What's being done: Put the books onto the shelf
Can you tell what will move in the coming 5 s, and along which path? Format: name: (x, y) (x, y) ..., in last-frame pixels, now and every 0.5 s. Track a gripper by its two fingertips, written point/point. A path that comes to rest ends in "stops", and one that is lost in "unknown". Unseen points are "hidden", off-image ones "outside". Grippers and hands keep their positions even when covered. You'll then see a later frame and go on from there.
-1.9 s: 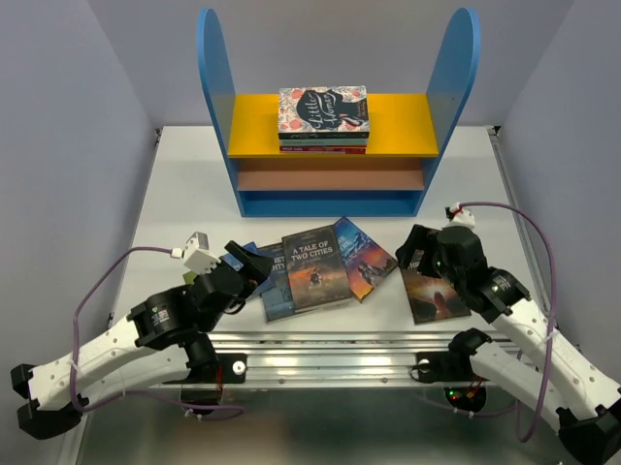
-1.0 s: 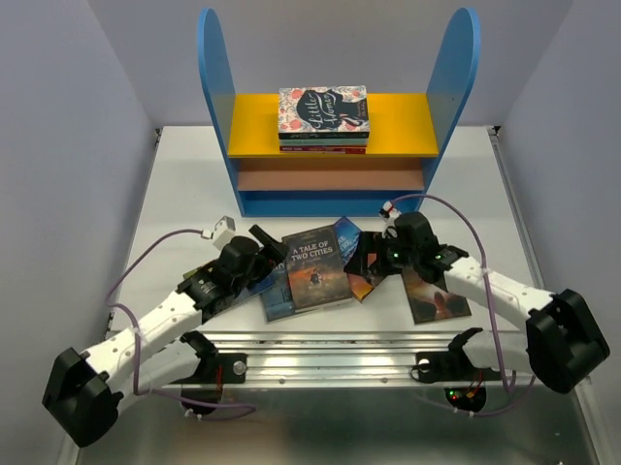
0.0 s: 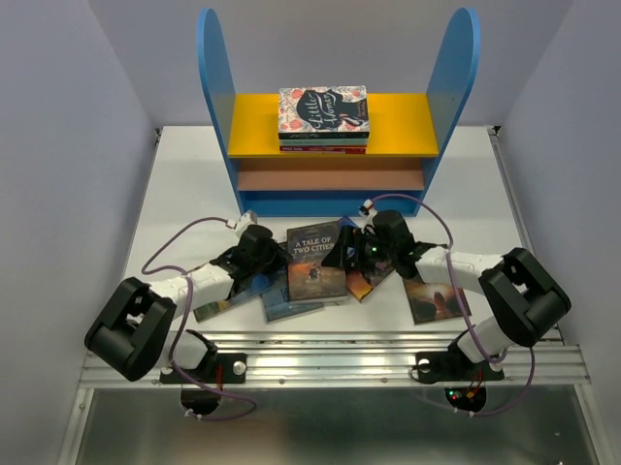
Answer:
A Tale of Two Cities book: (316, 263) (316, 263) (322, 265) (327, 263) (329, 256) (329, 252) (316, 249) (295, 215) (257, 129) (239, 66) (242, 60)
robot's left gripper: (289, 259)/(291, 258) (295, 261)/(297, 260) (299, 269)/(300, 268) (288, 270)/(308, 254) (287, 249)/(301, 251) (299, 246)/(309, 253) (306, 242)/(309, 244) (285, 227)/(290, 229) (239, 122)/(249, 123) (238, 67)/(251, 68) (229, 59)/(240, 59)
robot's right gripper: (321, 264)/(339, 267) (314, 260)/(329, 262) (331, 263)/(334, 263) (336, 255)/(340, 255) (347, 240)/(349, 238) (339, 253)/(340, 250) (336, 248)/(337, 245) (360, 221)/(381, 213) (389, 214)/(416, 212) (393, 212)/(422, 209) (395, 211)/(424, 208)

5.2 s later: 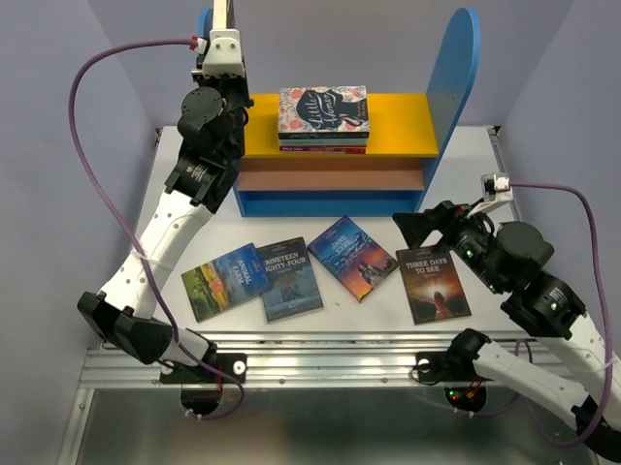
A Tale of Two Cities book: (231, 60) (245, 82) (244, 85) (241, 86) (239, 88) stops
robot's left gripper: (223, 60)/(234, 60) (238, 83)/(248, 83) (238, 87)/(247, 87) (235, 88)/(244, 88) (230, 91)/(239, 90) (224, 93)/(244, 91) (217, 98)/(246, 93) (190, 102)/(230, 91) (184, 129)/(220, 116) (272, 250)/(294, 240) (311, 276)/(332, 264)
robot's right gripper: (395, 210)/(425, 208) (396, 211)/(426, 209) (394, 211)/(424, 209) (398, 210)/(428, 209) (402, 211)/(432, 210) (403, 212)/(433, 212) (404, 212)/(433, 212) (401, 215)/(431, 214) (390, 224)/(421, 222) (378, 248)/(410, 248) (371, 250)/(403, 249)

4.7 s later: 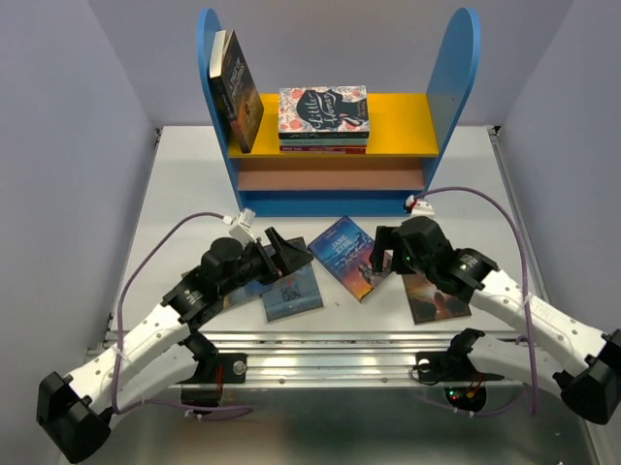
blue Jane Eyre book: (353, 259) (353, 259) (353, 259) (353, 259) (351, 258) (349, 256) (349, 257) (360, 267) (371, 278) stops
robot's left gripper: (291, 264)/(310, 255) (326, 288)/(348, 275) (334, 287)/(355, 269) (332, 289)/(349, 272) (336, 284)/(345, 275) (336, 284)/(345, 276) (335, 284)/(345, 275) (323, 275)/(345, 255) (311, 263)/(328, 248) (331, 283)/(351, 269) (346, 298)/(362, 287)
robot's right gripper: (373, 256)/(406, 255) (380, 245)/(411, 248) (367, 248)/(394, 249) (357, 252)/(380, 251) (357, 253)/(378, 252) (357, 250)/(372, 249) (371, 251)/(372, 251) (374, 246)/(376, 246) (384, 206)/(384, 206) (375, 219)/(399, 222) (373, 260)/(400, 262)

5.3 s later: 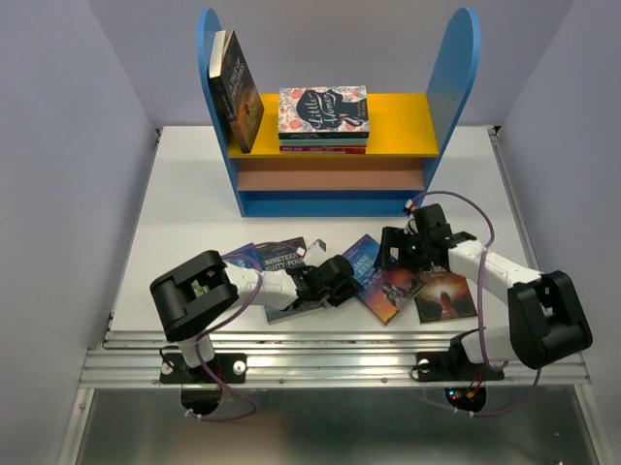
blue Jane Eyre book: (376, 279) (374, 274) (373, 271) (366, 250) (358, 232) (356, 232) (357, 230) (315, 151) (272, 66) (252, 55) (247, 69)
robot's left gripper: (353, 293)/(361, 287) (354, 292)/(362, 286) (346, 288)/(357, 280) (323, 271)/(341, 257) (326, 259)/(346, 252) (336, 243)/(352, 246) (343, 238)/(348, 240) (325, 213)/(334, 217) (262, 96)/(277, 98) (245, 53)/(258, 54) (250, 92)/(261, 93)
robot's right gripper: (373, 266)/(400, 269) (365, 257)/(386, 258) (383, 263)/(385, 263) (379, 240)/(381, 240) (375, 225)/(376, 225) (374, 226)/(375, 226) (377, 224)/(377, 224) (383, 211)/(404, 211) (397, 218)/(423, 219) (392, 215)/(419, 217) (393, 214)/(421, 215)

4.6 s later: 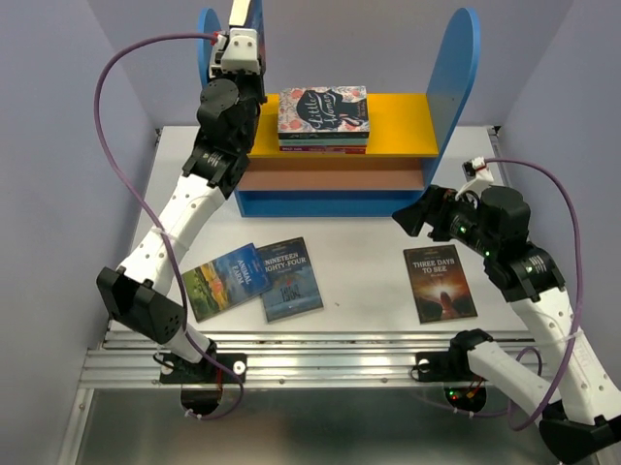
blue Jane Eyre book: (248, 56) (247, 73) (246, 88) (246, 94) stops
robot's left gripper: (241, 59)/(254, 60) (245, 94)/(256, 94) (239, 101)/(250, 100) (232, 104)/(253, 102) (227, 101)/(259, 98) (191, 93)/(231, 80) (226, 112)/(226, 112) (254, 144)/(254, 144) (248, 127)/(248, 127) (246, 127)/(259, 123) (233, 193)/(256, 186)
robot's right gripper: (394, 213)/(421, 215) (392, 214)/(420, 216) (393, 214)/(421, 216) (395, 214)/(423, 216) (396, 216)/(423, 218) (395, 217)/(423, 219) (393, 222)/(420, 223) (392, 223)/(419, 224) (391, 222)/(417, 224) (390, 223)/(416, 225) (389, 239)/(415, 239)

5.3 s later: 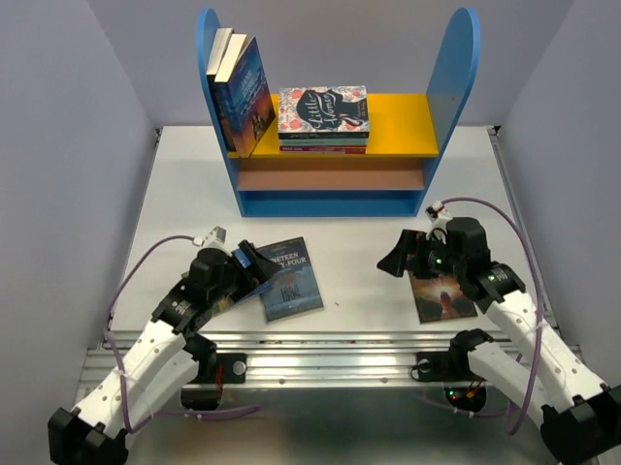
Nineteen Eighty-Four book: (287, 279) (287, 279) (290, 274) (293, 269) (294, 264) (293, 263) (299, 264) (320, 226) (315, 234) (309, 238) (296, 228)
robot's left gripper: (257, 280)/(278, 266) (254, 306)/(279, 288) (271, 291)/(291, 278) (274, 285)/(287, 276) (274, 285)/(283, 279) (274, 285)/(282, 279) (270, 278)/(293, 262) (275, 232)/(294, 229) (288, 222)/(307, 227) (286, 217)/(294, 221) (284, 209)/(288, 210)
robot's right gripper: (377, 265)/(401, 265) (350, 285)/(372, 283) (329, 276)/(353, 275) (302, 273)/(325, 271) (294, 269)/(318, 266) (305, 271)/(310, 270) (310, 271)/(314, 270) (344, 248)/(346, 246) (339, 260)/(340, 257) (335, 257)/(336, 255) (334, 245)/(352, 233)

